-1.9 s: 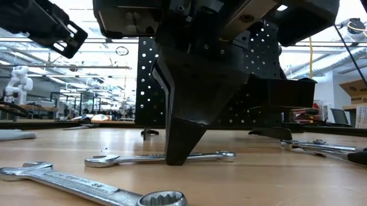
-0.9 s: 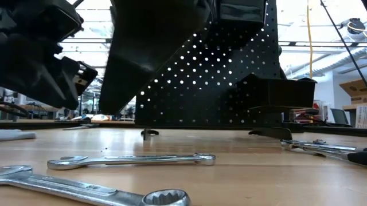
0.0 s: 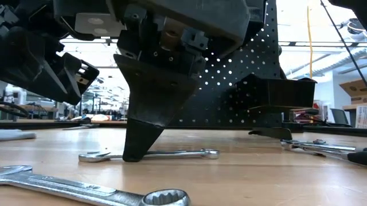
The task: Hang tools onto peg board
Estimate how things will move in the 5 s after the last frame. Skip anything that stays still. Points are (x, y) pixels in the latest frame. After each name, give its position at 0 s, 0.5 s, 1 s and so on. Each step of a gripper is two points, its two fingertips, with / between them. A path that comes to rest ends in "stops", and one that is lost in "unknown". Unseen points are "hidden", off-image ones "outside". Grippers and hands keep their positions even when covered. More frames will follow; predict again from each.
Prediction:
small silver combination wrench: (149, 154) (149, 141) (133, 114) (108, 153) stops
left gripper: (63, 100)/(77, 103) (60, 100)/(73, 103) (67, 101)/(80, 103) (76, 106)/(87, 107) (73, 105)/(85, 107) (71, 103)/(83, 106) (70, 104)/(82, 106) (69, 104)/(81, 106) (69, 117)/(81, 118) (77, 139)/(90, 139) (83, 151)/(95, 148)
right gripper: (131, 160)/(134, 154) (137, 141)/(139, 137) (137, 85)/(140, 83) (142, 93)/(145, 90) (154, 121)/(157, 115) (167, 150)/(169, 140) (165, 152)/(166, 146) (150, 139)/(152, 137) (137, 134)/(141, 132) (130, 137)/(135, 133) (144, 145)/(146, 139)

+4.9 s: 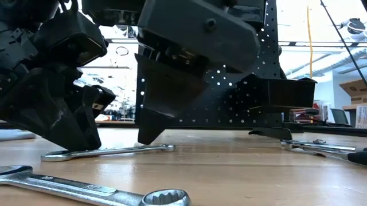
small silver combination wrench: (108, 152) (112, 151) (115, 151) (117, 150) (111, 149) (101, 143) (96, 144) (95, 148) (96, 148) (101, 147) (114, 143)
left gripper: (85, 151)/(96, 148) (73, 151)/(87, 149) (61, 152)/(79, 150) (79, 151)/(94, 148) (83, 132)/(96, 131) (72, 128)/(85, 128) (64, 128)/(77, 128) (58, 131)/(75, 131) (50, 142)/(74, 141) (52, 149)/(77, 146) (67, 148)/(85, 146)
right gripper: (144, 144)/(147, 138) (142, 148)/(143, 142) (141, 152)/(139, 145) (135, 153)/(135, 147) (126, 152)/(127, 147) (111, 142)/(113, 138) (106, 135)/(109, 132) (108, 134)/(111, 131) (106, 134)/(109, 131) (105, 134)/(108, 132) (102, 134)/(106, 132)

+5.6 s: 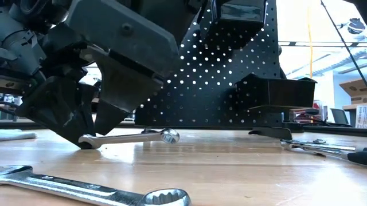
small silver combination wrench: (129, 138) (135, 139) (139, 140) hidden hidden hidden hidden hidden hidden hidden hidden
left gripper: (86, 148)/(94, 145) (86, 148)/(94, 145) (88, 139)/(94, 137) (98, 91)/(92, 95) (108, 44)/(90, 52) (115, 24)/(89, 35) (121, 41)/(104, 46) (124, 53)/(114, 53) (122, 55)/(112, 54) stops
right gripper: (100, 134)/(103, 132) (110, 143)/(113, 139) (118, 150)/(120, 145) outside outside outside outside outside outside outside outside

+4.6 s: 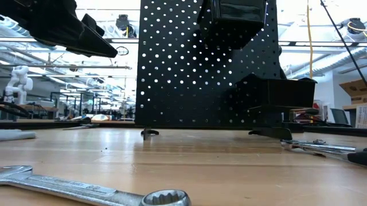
left gripper: (116, 54)/(107, 54) (120, 54)/(111, 53) (122, 55)/(113, 54) (123, 55)/(114, 55) (123, 55)/(114, 55) (123, 55)/(114, 55) (123, 55)/(114, 55) (123, 55)/(114, 55) (123, 55)/(114, 55) (90, 46)/(93, 50) (58, 36)/(72, 45)

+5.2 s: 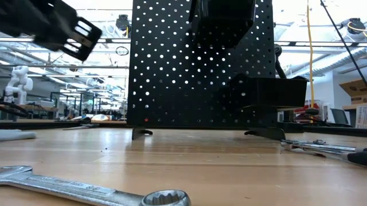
large silver combination wrench: (88, 190) (88, 190) (88, 190) (91, 190) (103, 188) (115, 187) (121, 185) (127, 183) (131, 181) stops
left gripper: (45, 32)/(64, 43) (0, 62)/(24, 71) (0, 125)/(14, 121) (4, 124)/(31, 120) (24, 148)/(65, 138) (44, 173)/(99, 156) (64, 169)/(110, 153) (84, 164)/(120, 150) (96, 162)/(126, 149) stops
right gripper: outside outside outside (191, 8)/(194, 24) (192, 9)/(194, 25) (192, 10)/(194, 26) (200, 17)/(202, 35) (208, 24)/(210, 44) (212, 27)/(214, 49) stops

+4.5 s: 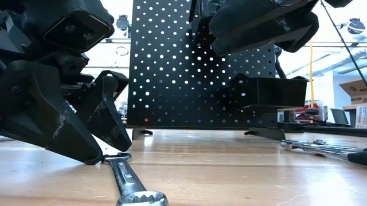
large silver combination wrench: (131, 181) (131, 181) (132, 181) (133, 181) (133, 180) (133, 180) (133, 180) (145, 173) (166, 160) (164, 157) (152, 159)
left gripper: (96, 162)/(126, 149) (99, 161)/(127, 149) (102, 161)/(129, 149) (107, 158)/(130, 147) (113, 151)/(133, 140) (71, 97)/(114, 97) (82, 95)/(126, 99) (123, 126)/(149, 123) (147, 142)/(158, 133) (146, 134)/(155, 124) (148, 121)/(156, 112)
right gripper: (212, 27)/(214, 49) (212, 27)/(214, 49) (212, 27)/(214, 49) (211, 27)/(214, 49) (207, 21)/(209, 42) (197, 13)/(199, 36) (192, 12)/(196, 36) (191, 13)/(196, 37) (191, 13)/(196, 37) (186, 57)/(193, 69) (187, 151)/(193, 142)

